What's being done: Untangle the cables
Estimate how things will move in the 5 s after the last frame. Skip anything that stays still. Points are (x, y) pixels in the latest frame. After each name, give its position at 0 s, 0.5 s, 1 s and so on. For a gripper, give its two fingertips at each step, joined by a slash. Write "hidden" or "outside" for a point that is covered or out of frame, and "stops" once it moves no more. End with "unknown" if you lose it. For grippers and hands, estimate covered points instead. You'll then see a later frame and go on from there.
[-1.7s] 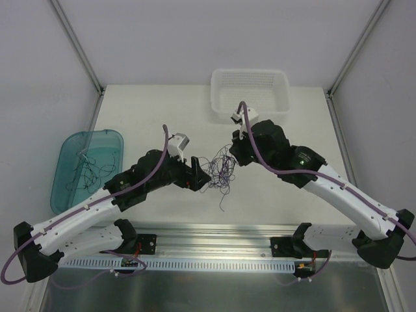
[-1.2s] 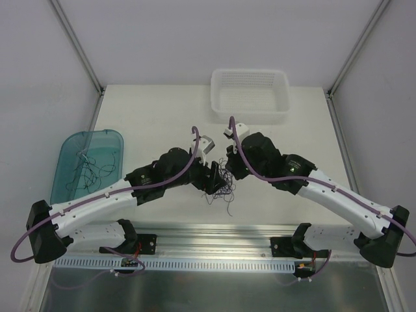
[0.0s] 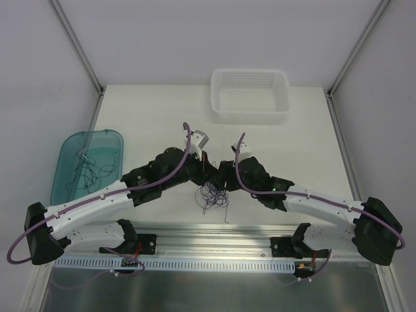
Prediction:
tangled bundle of thin cables: (213, 193) (222, 178) (210, 175) (196, 185) (187, 190) (191, 189) (222, 183) (269, 177) (283, 179) (276, 183) (260, 188)
thin black cable: (213, 189) (210, 172) (192, 167) (188, 177) (185, 182) (187, 180) (187, 169) (189, 159) (159, 177) (133, 187) (137, 173)
thin purple cable: (214, 194) (224, 179) (218, 176) (202, 187) (190, 193) (194, 192) (224, 185) (269, 178) (284, 181) (278, 184) (262, 190)
thin dark cable: (213, 193) (222, 178) (210, 175) (196, 185) (187, 190) (191, 189) (222, 183) (269, 177) (283, 179) (276, 183) (260, 188)
robot's left gripper: (218, 170)/(218, 170) (189, 160)/(190, 160) (151, 152)/(152, 152) (182, 171)/(183, 171) (185, 167)/(186, 167) (189, 166)/(190, 166) (165, 153)/(165, 153) (140, 152)/(140, 152) (123, 148)/(123, 147) (155, 170)/(155, 169) (151, 134)/(152, 134)
robot's right gripper: (210, 180)/(221, 177) (241, 179)/(241, 179) (281, 176)/(281, 176) (247, 173)/(262, 174) (197, 183)/(210, 181) (189, 194)/(200, 193) (234, 177)/(234, 178) (295, 171)/(295, 171) (300, 179)/(300, 179) (286, 173)/(287, 173) (258, 185)/(259, 186)

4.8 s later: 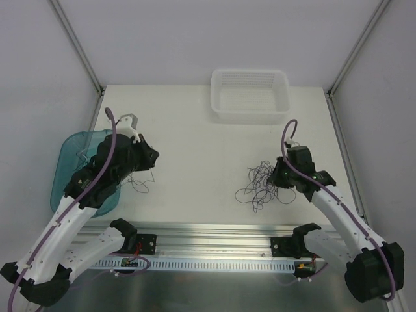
tangled bundle of thin cables: (264, 185) (252, 195) (247, 198) (243, 200) (242, 198) (242, 198) (240, 198) (222, 195) (220, 195) (220, 195) (217, 194)
thin black cable: (138, 181) (135, 156) (104, 164) (103, 169) (99, 173) (97, 174) (94, 174) stops
thin purple cable: (266, 187) (255, 196) (250, 199) (247, 200) (247, 200) (247, 200) (245, 199) (228, 196) (228, 196) (231, 192) (230, 191)
thin dark cable: (264, 185) (252, 195) (247, 198) (243, 200) (242, 198) (242, 198) (240, 198) (222, 195) (220, 195) stops
robot's left gripper: (157, 152)/(158, 152) (116, 119)/(117, 119) (79, 102)/(80, 102) (69, 126)/(69, 126) (72, 155)/(81, 149) (98, 152)/(120, 139) (179, 173)/(198, 174) (187, 184)/(206, 186) (188, 187)/(208, 188) (201, 184)/(221, 185) (206, 188)/(216, 188)
robot's right gripper: (269, 179)/(270, 180) (248, 190)/(254, 190) (233, 195)/(253, 192) (231, 200)/(251, 194) (237, 199)/(258, 194) (249, 192)/(271, 189) (241, 194)/(254, 192) (219, 187)/(221, 187) (228, 179)/(238, 177) (251, 177)/(260, 179) (246, 181)/(249, 182)

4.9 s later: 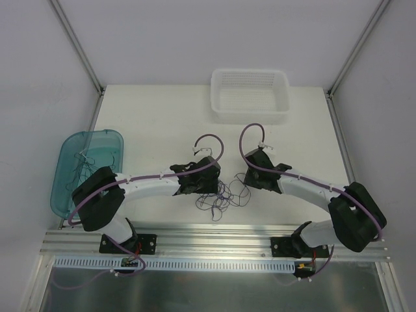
tangled bundle of thin cables: (219, 195) (202, 190) (182, 182) (176, 182) (169, 182) (173, 184) (177, 185) (176, 186) stops
thin purple cable: (231, 192) (225, 182) (233, 169) (240, 167) (247, 166) (235, 185) (228, 198) (229, 198) (229, 196) (231, 176) (253, 164)
thin dark cable: (219, 195) (203, 190) (185, 181) (178, 181) (172, 181) (177, 183) stops
robot's left gripper: (205, 188)/(217, 188) (189, 183)/(189, 183) (168, 180)/(168, 179) (156, 183)/(157, 183) (153, 182)/(153, 181) (164, 180)/(165, 180) (167, 181)/(167, 181) (167, 180)/(168, 180) (167, 181)/(167, 180) (163, 180)/(164, 180) (158, 183)/(158, 183)
robot's right gripper: (246, 180)/(249, 181) (271, 166)/(271, 166) (304, 151)/(304, 151) (350, 125)/(350, 125) (326, 133)/(326, 133) (267, 184)/(285, 184) (212, 190)/(224, 185) (189, 201)/(197, 198) (196, 198)/(196, 198) (240, 161)/(240, 161) (286, 143)/(286, 143)

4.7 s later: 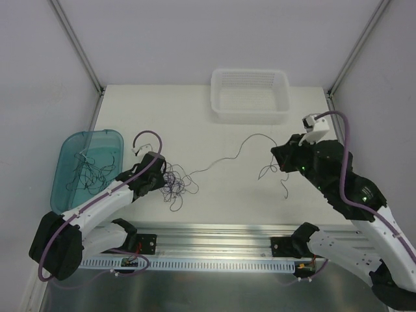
thin purple cable: (247, 161) (259, 166) (267, 182) (265, 188) (265, 189) (265, 189) (265, 188) (267, 184) (264, 156) (255, 113) (243, 80)
robot's left gripper: (161, 181)/(161, 181) (157, 184)/(161, 183) (156, 172)/(175, 167) (158, 169)/(179, 167) (155, 163)/(177, 164) (150, 164)/(172, 170) (148, 170)/(170, 175) stops
robot's right gripper: (273, 148)/(273, 148) (283, 137)/(283, 137) (270, 167)/(270, 167) (261, 195)/(278, 195) (269, 189)/(293, 190) (275, 186)/(298, 190) (273, 184)/(287, 190) (281, 186)/(281, 186) (280, 138)/(280, 138) (268, 77)/(268, 77) (261, 41)/(261, 41)

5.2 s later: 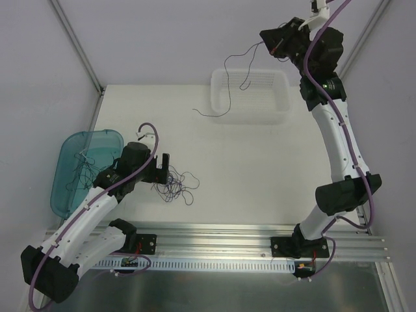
tangled bundle of thin cables: (174, 186) (174, 186) (174, 186) (174, 186) (174, 186) (174, 186) (176, 184) (180, 183) (184, 183) (190, 182) (195, 185)
thin purple cable: (235, 79) (246, 89) (257, 99) stops
thin dark cable: (177, 185) (177, 185) (177, 185) (177, 185) (177, 185) (180, 184) (193, 173) (213, 162) (243, 151) (281, 146) (233, 179)
robot's left gripper: (146, 169)/(168, 173) (146, 169)/(169, 173) (147, 170)/(169, 174) (148, 171)/(170, 173) (154, 177)/(170, 172) (164, 182)/(171, 180) (164, 172)/(165, 172) (161, 185)/(162, 184) (163, 186)/(164, 186) (164, 185)/(165, 185) (164, 180)/(177, 177)
robot's right gripper: (263, 32)/(263, 32) (261, 44)/(263, 45) (250, 75)/(267, 81) (204, 130)/(221, 127) (191, 176)/(204, 171) (189, 179)/(199, 176) (207, 178)/(207, 178) (261, 140)/(261, 140) (300, 130)/(300, 130) (366, 129)/(366, 129) (268, 158)/(272, 158)

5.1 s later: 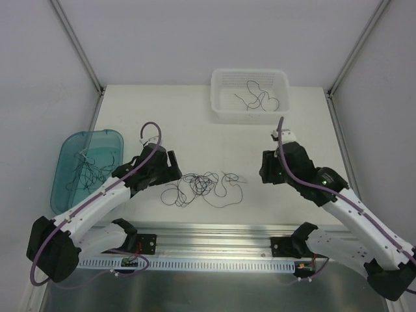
tangled bundle of thin cables: (196, 187) (196, 187) (195, 187) (194, 188) (192, 186) (188, 183) (186, 183) (185, 183) (187, 183) stops
thin dark cable: (218, 188) (216, 188) (214, 189) (212, 189) (220, 191) (247, 191) (271, 184) (284, 184) (244, 199) (242, 199) (241, 195)
robot's left gripper: (164, 178)/(181, 174) (180, 186)/(198, 186) (182, 188)/(196, 187) (189, 190)/(196, 189) (186, 184)/(187, 184) (179, 174)/(180, 174) (177, 173)/(178, 173) (170, 176)/(171, 175) (166, 175)/(183, 169) (180, 183)/(195, 183) (183, 180)/(194, 181)
robot's right gripper: (261, 171)/(272, 170) (231, 190)/(241, 184) (204, 206)/(211, 198) (201, 206)/(201, 206) (212, 204)/(212, 204) (271, 183)/(271, 183) (318, 177)/(318, 177) (337, 170)/(337, 170) (257, 183)/(261, 181) (231, 187)/(245, 181) (203, 194)/(211, 190)

